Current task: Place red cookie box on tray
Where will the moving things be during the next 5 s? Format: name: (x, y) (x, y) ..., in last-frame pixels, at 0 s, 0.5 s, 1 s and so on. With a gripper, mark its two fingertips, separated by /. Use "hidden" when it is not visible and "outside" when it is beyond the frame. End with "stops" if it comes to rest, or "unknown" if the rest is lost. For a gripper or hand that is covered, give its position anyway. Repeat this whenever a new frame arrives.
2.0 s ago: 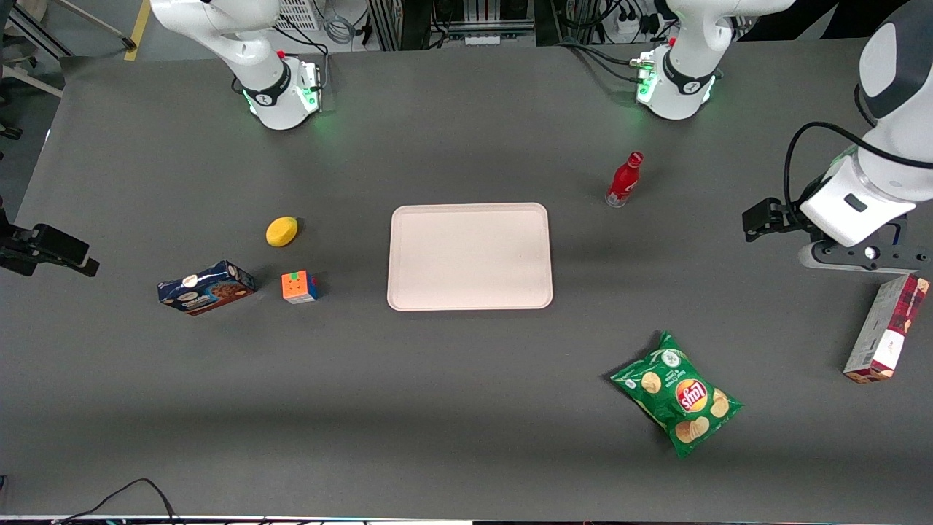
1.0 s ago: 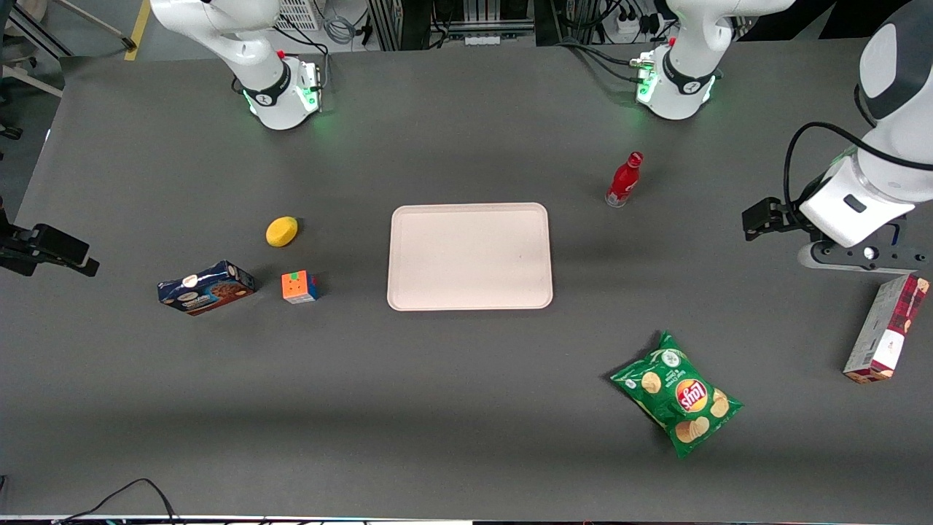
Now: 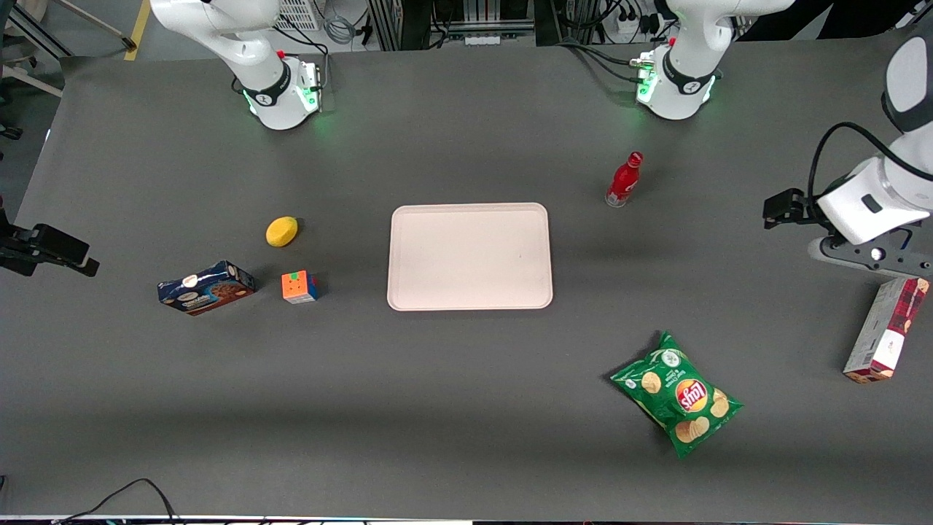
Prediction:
red cookie box: (886, 328) (886, 328) (886, 328) (886, 328) (886, 328) (886, 328) (886, 328) (886, 328) (886, 328) (884, 331) (923, 364)
gripper: (769, 223)/(828, 235) (820, 219)/(879, 239) (876, 233)/(932, 263) (872, 257)/(921, 287) (891, 281)/outside (869, 293)/(913, 322) (886, 308)/(932, 338) (877, 306)/(921, 335) (867, 307)/(903, 331) (882, 323)/(893, 330) outside

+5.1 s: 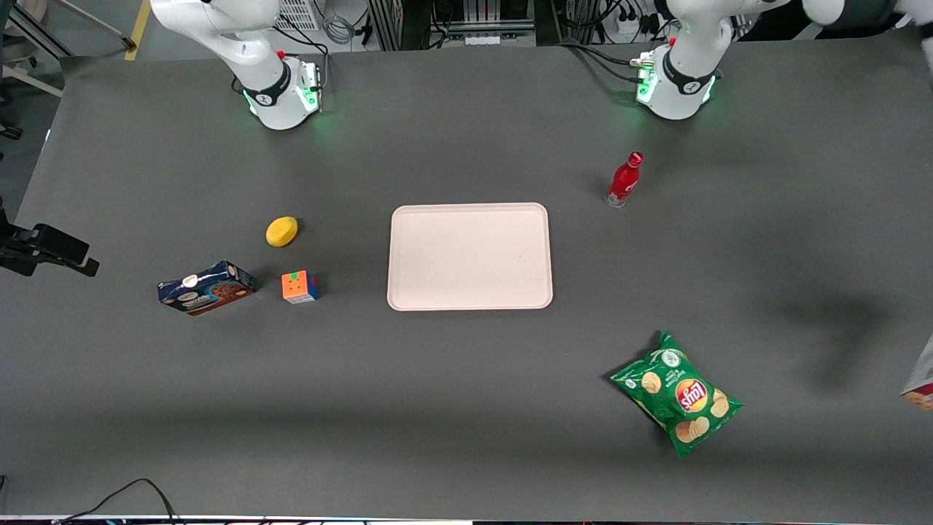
red cookie box: (927, 367) hidden (911, 267) (778, 248) (645, 227) (554, 212) (520, 212) (519, 224) (518, 236) (521, 243) (522, 245)
gripper: outside outside (911, 255)/(925, 261) (768, 249)/(782, 251) (622, 211)/(635, 210) (534, 189)/(546, 188) (513, 199)/(523, 199) (514, 220)/(523, 219) (512, 229)/(521, 229) (518, 240)/(527, 239) (508, 242)/(534, 241)

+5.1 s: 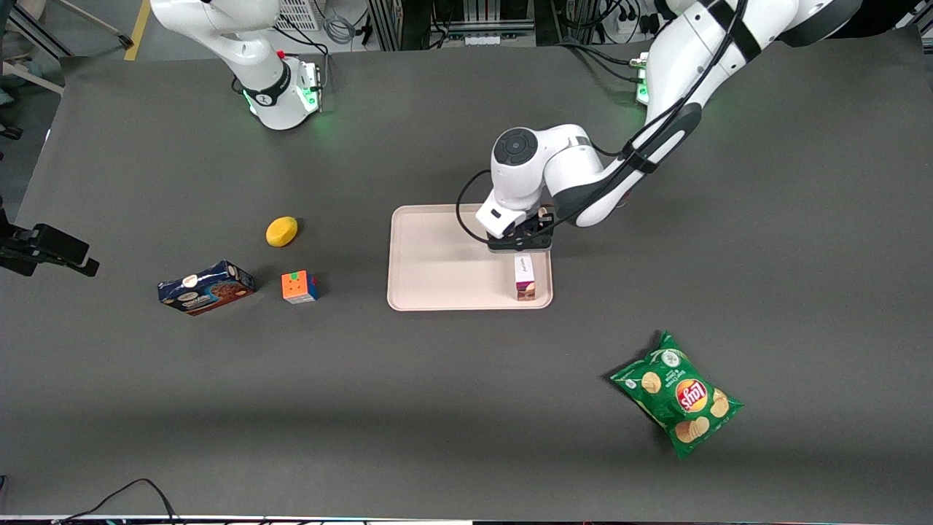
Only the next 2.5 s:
gripper: (504, 242)/(537, 241) (506, 253)/(546, 250) (540, 219)/(588, 222) (663, 189)/(726, 196) (746, 210)/(806, 211) (742, 210)/(801, 211)

